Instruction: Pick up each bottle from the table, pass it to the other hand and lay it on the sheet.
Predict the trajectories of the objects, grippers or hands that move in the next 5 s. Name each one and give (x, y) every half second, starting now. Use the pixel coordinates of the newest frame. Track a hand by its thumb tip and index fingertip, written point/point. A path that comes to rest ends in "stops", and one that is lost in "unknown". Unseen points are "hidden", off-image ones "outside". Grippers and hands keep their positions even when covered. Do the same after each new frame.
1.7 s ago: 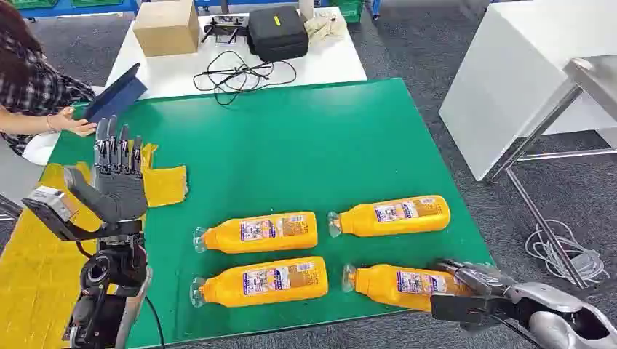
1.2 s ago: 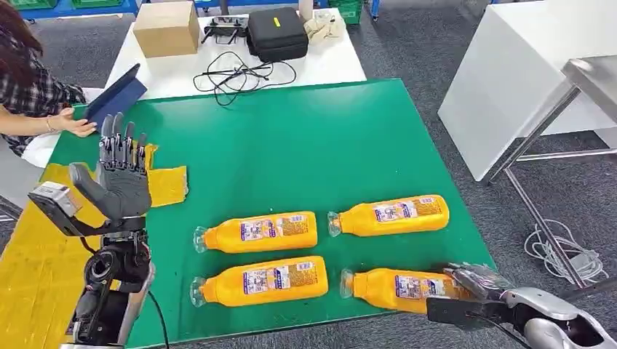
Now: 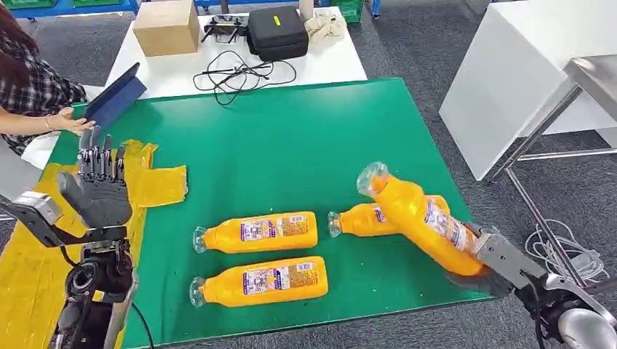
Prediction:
orange detergent bottle: (424, 222) (415, 156) (378, 92) (266, 85) (204, 114) (183, 129) (175, 136) (177, 136) (179, 136) (171, 130) (152, 133)
left robot hand: (61, 174)/(86, 130) (106, 162)/(94, 117) (149, 148)/(120, 104) (172, 140)/(172, 100) (183, 137)/(179, 100) (190, 136)/(179, 98) (198, 135)/(183, 97) (202, 136)/(178, 97) (203, 136)/(187, 105) (200, 131)/(176, 105) (180, 145)/(150, 114)
right robot hand: (448, 276)/(463, 225) (425, 216)/(454, 166) (383, 157)/(420, 109) (292, 147)/(316, 99) (247, 169)/(262, 117) (231, 184)/(244, 131) (223, 194)/(237, 141) (225, 196)/(237, 143) (227, 197)/(238, 142) (238, 187)/(252, 131) (281, 162)/(297, 110)

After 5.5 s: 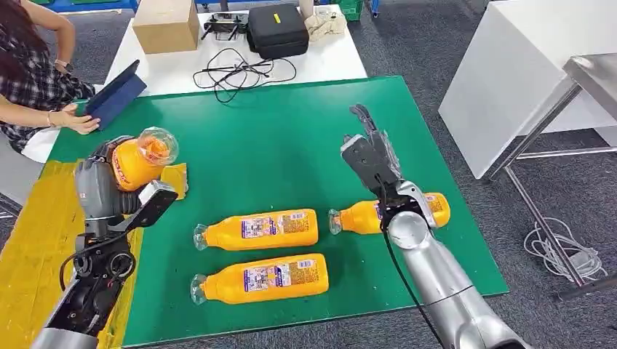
orange detergent bottle: (133, 164) (118, 195) (110, 206) (103, 217) (98, 222) (85, 202) (52, 161) (18, 120) (28, 91) (68, 68) (107, 46)
left robot hand: (147, 198)/(127, 139) (137, 211)/(138, 168) (136, 223)/(130, 176) (135, 236)/(122, 184) (130, 233)/(109, 185) (109, 215)/(86, 178) (79, 208)/(54, 176) (49, 201)/(22, 174) (40, 196)/(13, 172) (46, 193)/(18, 169) (52, 189)/(23, 167)
right robot hand: (345, 141)/(354, 107) (344, 158)/(347, 121) (317, 190)/(322, 143) (290, 221)/(297, 165) (269, 246)/(274, 185) (264, 263)/(264, 203) (270, 281)/(265, 227) (277, 298)/(266, 251) (283, 306)/(270, 259) (288, 307)/(275, 256) (293, 308)/(280, 254)
human hand (person's right) on the left: (76, 104)/(99, 121) (75, 104)/(98, 121) (75, 104)/(98, 120) (75, 103)/(98, 120) (75, 103)/(98, 120) (64, 106)/(86, 121) (39, 114)/(57, 125) (14, 122)/(28, 129) (27, 108)/(40, 113) (66, 79)/(79, 83) (104, 49)/(118, 54)

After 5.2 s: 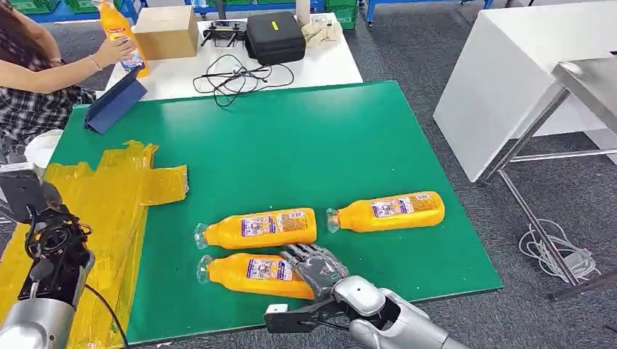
orange detergent bottle: (122, 37) (105, 30) (88, 23) (85, 21) (82, 19) (86, 19) (107, 26) (126, 33) stops
orange detergent bottle: (268, 276) (271, 280) (275, 283) (277, 211) (280, 138) (265, 99) (241, 108) (240, 113) stops
left robot hand: (54, 188)/(25, 166) (55, 186)/(26, 163) (56, 183)/(27, 161) (89, 172)/(70, 142) (122, 162)/(112, 124) (151, 154)/(145, 111) (166, 153)/(156, 108) stops
right robot hand: (295, 309)/(281, 253) (305, 314)/(290, 260) (314, 319)/(299, 268) (309, 258)/(305, 204) (303, 196)/(311, 140) (286, 162)/(302, 107) (263, 168)/(282, 117) (261, 171)/(280, 121) stops
human hand (person's right) on the left: (120, 38)/(134, 42) (97, 32)/(119, 33) (75, 27)/(104, 23) (72, 26)/(102, 22) (69, 25)/(100, 20) (71, 24)/(103, 20) (93, 27)/(120, 26) (111, 39)/(127, 42) (95, 60)/(106, 66) (79, 81)/(85, 90) (77, 85)/(82, 94)

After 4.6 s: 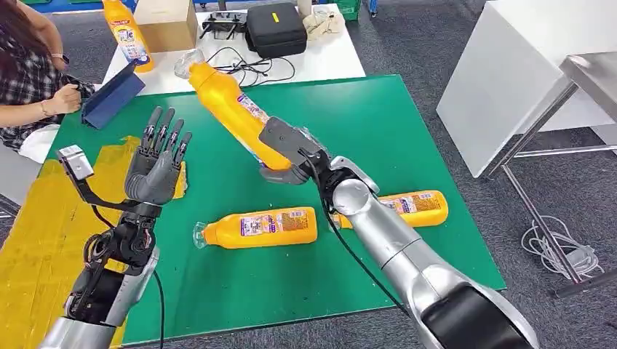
orange detergent bottle: (239, 114) (239, 114) (199, 141) (189, 150) (188, 153) (188, 155) (191, 156) (196, 162) (189, 164) (120, 146) (62, 138)
left robot hand: (168, 153)/(159, 107) (168, 153)/(159, 107) (180, 141)/(175, 102) (174, 131)/(164, 98) (166, 129)/(157, 101) (166, 129)/(159, 104) (169, 128)/(164, 104) (172, 130)/(168, 105) (162, 132)/(157, 108) (124, 129)/(93, 101) (99, 139)/(70, 102)
right robot hand: (260, 172)/(280, 121) (260, 172)/(280, 121) (223, 197)/(235, 140) (217, 206)/(224, 148) (217, 208)/(223, 152) (217, 210)/(222, 154) (218, 205)/(225, 148) (219, 180)/(234, 126) (242, 145)/(254, 93) (285, 114)/(293, 79) (314, 114)/(315, 82)

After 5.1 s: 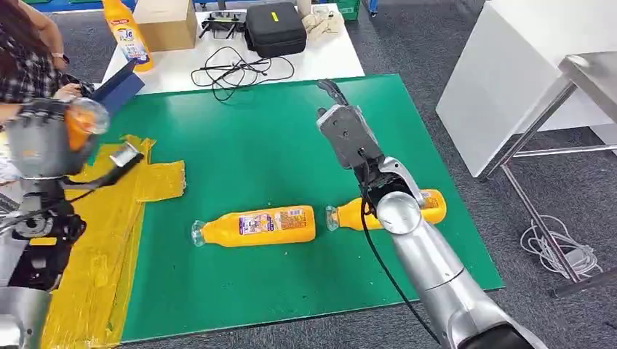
orange detergent bottle: (50, 137) (85, 182) (101, 213) (107, 215) (111, 215) (111, 213) (91, 202) (26, 136) (67, 39) (98, 35) (99, 35)
left robot hand: (94, 141)/(66, 102) (139, 187)/(143, 152) (147, 227)/(158, 191) (162, 227)/(165, 182) (141, 196)/(128, 150) (79, 135)/(44, 93) (76, 134)/(41, 83) (80, 133)/(47, 83) (84, 134)/(54, 85) (81, 133)/(52, 84) (74, 132)/(56, 87)
right robot hand: (320, 114)/(319, 83) (325, 115)/(324, 88) (326, 125)/(324, 99) (298, 161)/(301, 129) (273, 195)/(279, 153) (260, 223)/(264, 170) (277, 244)/(273, 189) (284, 254)/(280, 203) (282, 254)/(279, 207) (278, 254)/(277, 212) (280, 247)/(281, 205)
human hand (person's right) on the left: (77, 84)/(82, 93) (74, 85)/(79, 94) (74, 85)/(79, 94) (75, 84)/(80, 93) (60, 91)/(67, 100) (36, 125)/(41, 137) (46, 193)/(39, 218) (20, 136)/(31, 153) (83, 62)/(99, 67) (101, 60)/(116, 65) (86, 59)/(97, 66)

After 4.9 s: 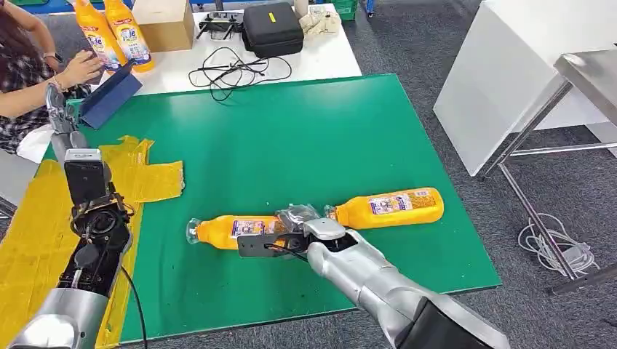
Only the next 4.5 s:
orange detergent bottle: (252, 232) (264, 184) (269, 131) (260, 116) (224, 119) (191, 138) (183, 145) stops
left robot hand: (77, 133)/(52, 84) (60, 127)/(71, 99) (97, 131)/(115, 117) (149, 148)/(155, 120) (187, 149)/(186, 118) (191, 139)/(187, 109) (189, 138)/(184, 107) (190, 138)/(186, 108) (194, 138)/(191, 117) (195, 138)/(192, 117)
right robot hand: (278, 254)/(277, 212) (290, 220)/(298, 178) (292, 180)/(310, 137) (282, 168)/(301, 121) (255, 171)/(271, 121) (231, 189)/(243, 140) (220, 201)/(236, 153) stops
human hand (person's right) on the left: (89, 52)/(100, 60) (77, 85)/(83, 93) stops

